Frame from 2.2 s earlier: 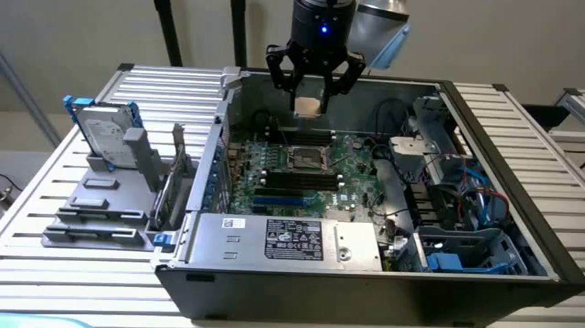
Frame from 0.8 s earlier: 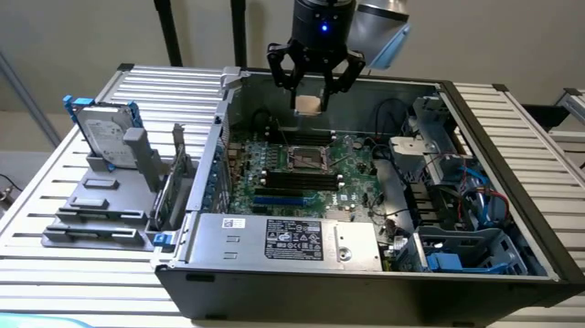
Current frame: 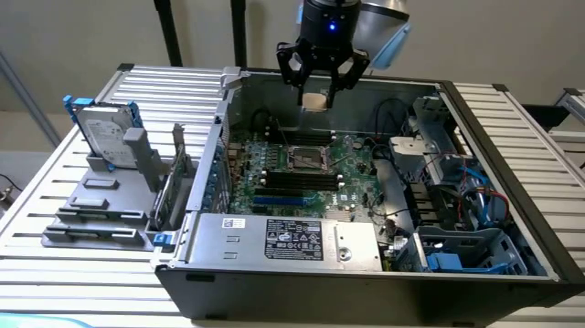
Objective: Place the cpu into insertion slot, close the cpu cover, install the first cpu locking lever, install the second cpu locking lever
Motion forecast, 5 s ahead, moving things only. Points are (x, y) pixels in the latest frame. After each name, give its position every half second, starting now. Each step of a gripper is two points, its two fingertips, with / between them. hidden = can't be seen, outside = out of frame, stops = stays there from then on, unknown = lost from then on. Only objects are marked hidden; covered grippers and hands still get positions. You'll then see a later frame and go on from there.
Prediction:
square silver CPU: (314, 102) (318, 104) (319, 106) (319, 107) (319, 109) (319, 110) (319, 111) stops
gripper: (326, 107)/(301, 105) (331, 109)/(305, 107) (331, 111)/(306, 107) (331, 113)/(307, 108) (332, 115)/(307, 109) (332, 117)/(308, 110) (332, 119)/(309, 110) (331, 121)/(310, 111) stops

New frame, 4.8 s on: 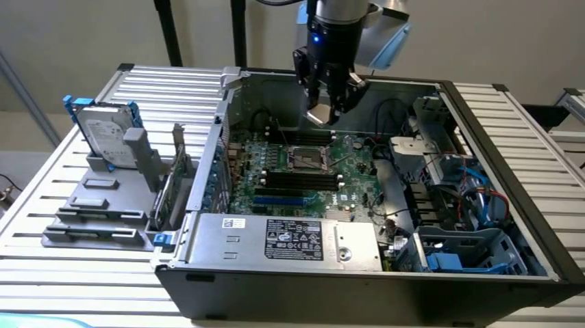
gripper: (331, 124)/(313, 112) (331, 125)/(314, 112) (330, 126)/(315, 112) (330, 127)/(317, 112) (329, 128)/(318, 113) (328, 128)/(319, 113) (328, 129)/(320, 114) (327, 130)/(322, 115) (326, 132)/(323, 116) (324, 134)/(324, 119) (319, 136)/(319, 120)

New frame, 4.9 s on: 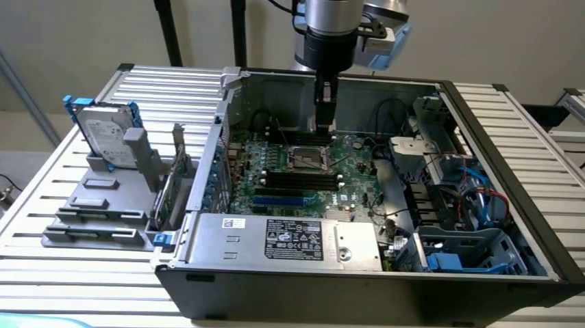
square silver CPU: (321, 125) (316, 126) (313, 128) (313, 130) (313, 131) (312, 133) (312, 135) (312, 137) (312, 139) stops
gripper: (321, 135)/(321, 120) (314, 137)/(314, 121) (314, 138)/(314, 122) (314, 140)/(313, 124) (314, 142)/(313, 126) (314, 144)/(313, 128) (314, 147)/(312, 131) (313, 150)/(312, 135) (312, 153)/(311, 137) stops

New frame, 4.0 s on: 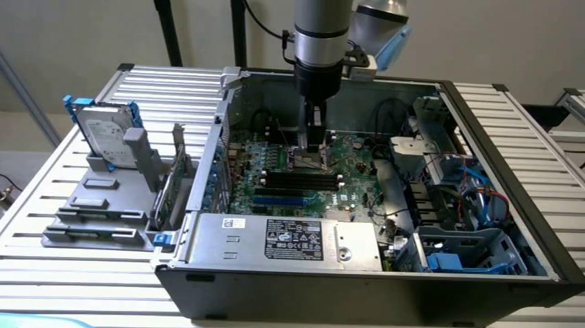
square silver CPU: (312, 139) (311, 141) (311, 143) (311, 144) (311, 146) (311, 148) (310, 149) stops
gripper: (312, 153)/(311, 137) (311, 154)/(310, 138) (311, 155)/(310, 139) (312, 157)/(311, 141) (311, 158)/(310, 143) (310, 160)/(309, 145) (310, 162)/(309, 146) stops

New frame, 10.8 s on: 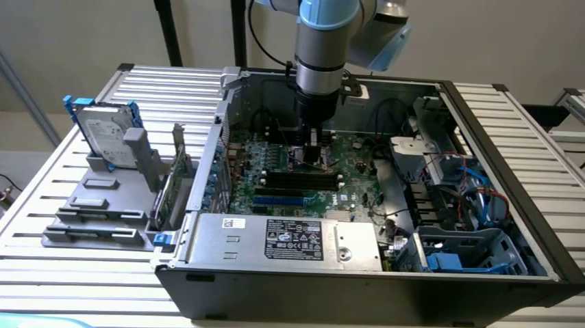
gripper: (307, 169)/(307, 154) (307, 169)/(307, 154) (307, 170)/(307, 153) (307, 168)/(307, 151) (308, 163)/(307, 146) (305, 159)/(305, 147) (295, 155)/(295, 151) (290, 153)/(290, 152) stops

